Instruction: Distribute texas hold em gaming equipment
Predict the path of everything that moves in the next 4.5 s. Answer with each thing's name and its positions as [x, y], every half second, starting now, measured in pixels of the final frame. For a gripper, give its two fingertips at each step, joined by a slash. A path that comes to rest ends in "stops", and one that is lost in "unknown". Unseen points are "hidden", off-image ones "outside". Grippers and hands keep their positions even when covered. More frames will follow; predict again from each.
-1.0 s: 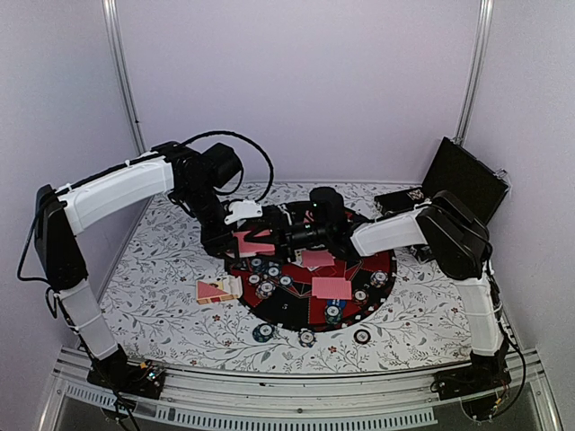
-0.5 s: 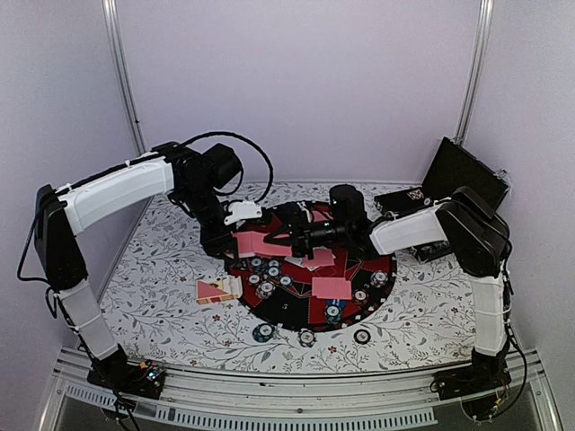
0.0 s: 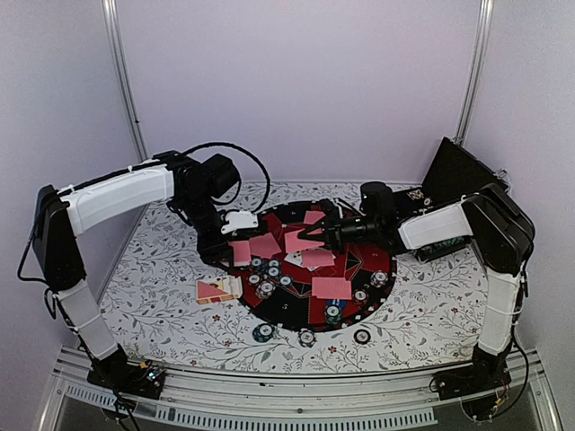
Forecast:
deck of red-backed cards: [237, 253] [222, 259] [207, 260] [193, 255] [190, 260] [191, 258] [178, 255] stops
single red-backed playing card: [304, 241] [322, 236] [319, 255] stops
robot's left gripper: [229, 249]/[231, 269] [214, 256]/[216, 276] [200, 265]/[204, 284] [183, 254]/[190, 270] [181, 260]/[189, 275] [182, 257]/[191, 272] [163, 196]/[182, 218] [156, 215]/[179, 232] [151, 220]/[177, 232] [152, 218]/[178, 228]
robot's right gripper: [300, 235]/[301, 237] [318, 233]/[319, 234] [318, 245]/[326, 252] [321, 223]/[340, 236] [343, 217]/[368, 230] [370, 215]/[398, 228] [395, 201]/[422, 217] [438, 209]/[467, 225] [460, 223]/[491, 236] [448, 222]/[480, 229]

